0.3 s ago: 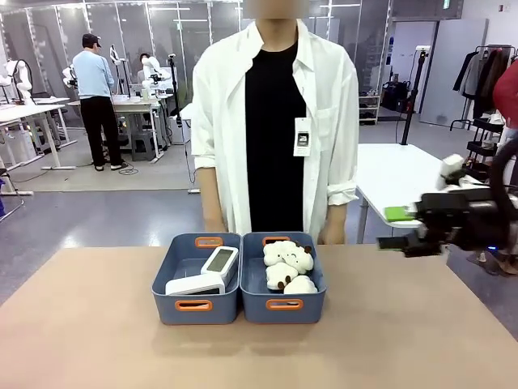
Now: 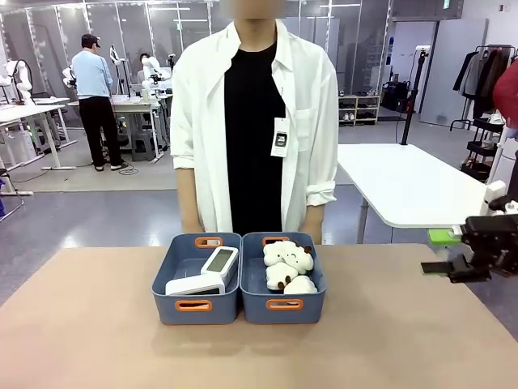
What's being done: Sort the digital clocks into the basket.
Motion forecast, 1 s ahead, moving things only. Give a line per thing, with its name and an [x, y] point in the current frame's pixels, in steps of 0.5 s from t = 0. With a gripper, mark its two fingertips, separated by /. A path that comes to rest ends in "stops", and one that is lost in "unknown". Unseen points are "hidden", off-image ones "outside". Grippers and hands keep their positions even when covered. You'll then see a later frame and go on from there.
robot's right gripper: [419, 265]/[427, 234] [426, 276]/[432, 246] [426, 274]/[432, 244]

